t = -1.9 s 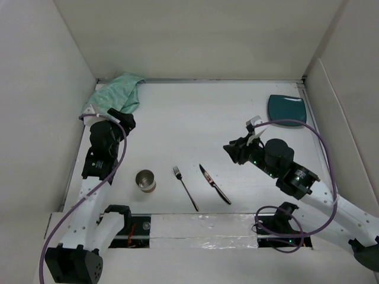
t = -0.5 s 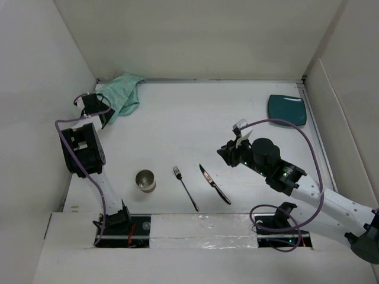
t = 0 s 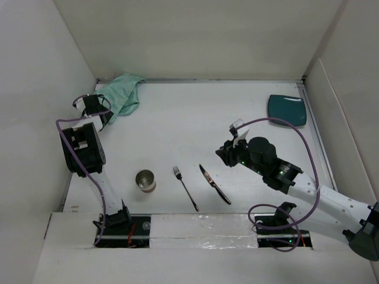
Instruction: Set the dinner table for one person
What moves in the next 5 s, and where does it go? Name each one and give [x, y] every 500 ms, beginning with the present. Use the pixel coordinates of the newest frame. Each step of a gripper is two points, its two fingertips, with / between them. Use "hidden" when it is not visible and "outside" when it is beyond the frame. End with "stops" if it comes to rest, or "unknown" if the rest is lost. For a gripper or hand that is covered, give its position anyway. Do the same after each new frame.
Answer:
green cloth placemat: [116, 97] [117, 97] [136, 103] [153, 107] [162, 110] [171, 114] [171, 114] [171, 114] [171, 113] [176, 108] [190, 104]
robot's left gripper: [103, 123]/[109, 116] [112, 120]/[113, 119] [186, 97]/[187, 97] [216, 132]/[224, 129] [128, 127]/[134, 114] [123, 146]/[125, 129] [123, 133]/[123, 122] [123, 130]/[123, 127] [122, 128]/[122, 127] [113, 86]/[114, 85] [104, 65]/[105, 63]
robot's right gripper: [215, 151]/[218, 149] [215, 148]/[218, 146] [222, 138]/[226, 137] [237, 134]/[237, 134] [219, 134]/[229, 135] [213, 131]/[222, 135] [214, 130]/[221, 135] [212, 128]/[219, 133] [215, 129]/[215, 129] [227, 94]/[227, 94] [260, 58]/[260, 58]

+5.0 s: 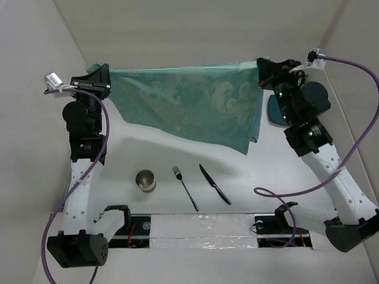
green cloth placemat: [191, 104] [177, 108] [186, 93] [203, 114] [208, 114] [210, 118] [207, 120] [202, 124] stops
robot's left gripper: [104, 65]/[105, 63] [121, 67]/[121, 66] [128, 117]/[129, 115] [128, 140]/[132, 133] [134, 134]/[140, 128] [145, 137]/[152, 133] [144, 143]/[146, 142] [141, 151]/[142, 150] [137, 155]/[140, 152] [131, 124]/[135, 120] [144, 126]/[149, 124]
robot's right gripper: [260, 58]/[260, 58] [235, 64]/[235, 64] [242, 98]/[242, 98] [244, 134]/[253, 136] [260, 131]/[262, 132] [257, 134]/[267, 138] [254, 136]/[265, 140] [247, 128]/[257, 132] [247, 119]/[256, 123] [273, 105]/[273, 105] [302, 122]/[305, 130]

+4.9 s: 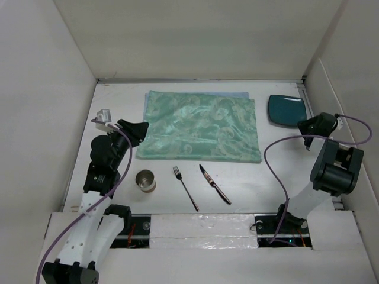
square teal plate: [287, 111] [287, 111] [285, 108] [281, 111] [268, 92] [229, 101] [208, 120] [201, 120] [198, 126] stops
robot's left gripper: [142, 125]/[147, 122] [149, 128]/[155, 126] [149, 126]/[155, 125] [150, 126]/[155, 125] [149, 122]/[155, 121] [147, 122]/[154, 122] [144, 125]/[151, 125] [145, 125]/[152, 125] [145, 125]/[152, 125] [144, 125]/[151, 125] [138, 125]/[142, 124]
robot's right gripper: [300, 122]/[302, 127] [303, 116]/[305, 125] [301, 117]/[302, 120] [297, 118]/[297, 118] [301, 95]/[301, 95] [242, 111]/[242, 111] [227, 129]/[227, 129] [218, 127]/[218, 127] [214, 128]/[215, 132] [214, 128]/[217, 138] [220, 134]/[220, 134]

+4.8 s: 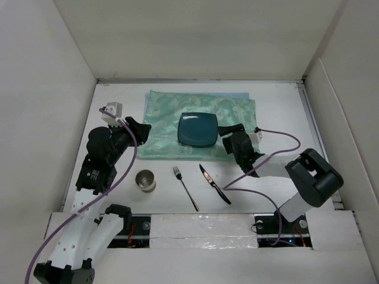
metal cup: [146, 181] [146, 181] [148, 182] [165, 149] [218, 110] [245, 102] stops
robot's left gripper: [143, 125]/[150, 125] [116, 124]/[120, 123] [95, 132]/[102, 127] [100, 129]/[110, 125] [139, 129]/[150, 129] [141, 129]/[151, 129] [140, 129]/[151, 129] [145, 129]/[147, 129] stops
robot's right gripper: [219, 127]/[223, 138] [177, 140]/[179, 139] [151, 173]/[158, 165] [157, 164]/[157, 164] [251, 94]/[251, 94] [253, 99]/[253, 99] [249, 99]/[254, 100] [248, 93]/[248, 93] [216, 187]/[221, 184] [214, 190]/[221, 186] [212, 190]/[217, 186]

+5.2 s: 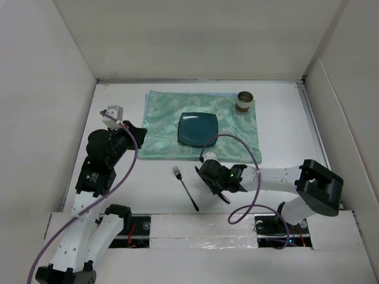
metal table knife: [211, 185] [211, 190] [215, 173] [231, 131] stops
robot's left gripper: [143, 129]/[146, 129] [142, 128]/[145, 128] [142, 128]/[145, 128] [135, 128]/[142, 127] [135, 129]/[143, 127] [141, 122]/[143, 122] [160, 102]/[162, 102] [193, 158]/[198, 157] [181, 182]/[187, 180] stops
robot's right gripper: [211, 188]/[214, 187] [212, 192]/[213, 192] [215, 175]/[217, 174] [232, 134]/[233, 134] [231, 135]/[233, 135] [237, 119]/[237, 119] [252, 132]/[252, 132] [261, 130]/[261, 130] stops

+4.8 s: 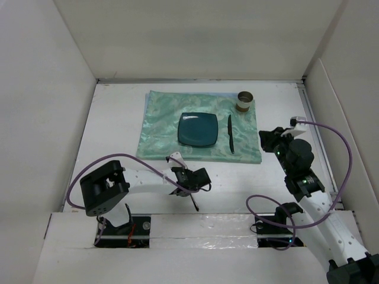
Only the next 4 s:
metal fork: [188, 188] [188, 189] [181, 157] [164, 129] stops
robot's left gripper: [184, 184]/[187, 182] [185, 185]/[187, 184] [178, 151]/[180, 150] [157, 113]/[159, 113] [166, 120]/[168, 120] [166, 123]/[167, 123] [164, 123]/[166, 123] [159, 111]/[168, 112] [118, 101]/[132, 95]
robot's right gripper: [260, 130]/[261, 131] [261, 130]/[262, 131] [260, 130]/[261, 131] [258, 132]/[260, 132] [255, 133]/[257, 133] [255, 133]/[257, 133] [254, 133]/[256, 133] [255, 133]/[255, 133] [250, 130]/[255, 130]

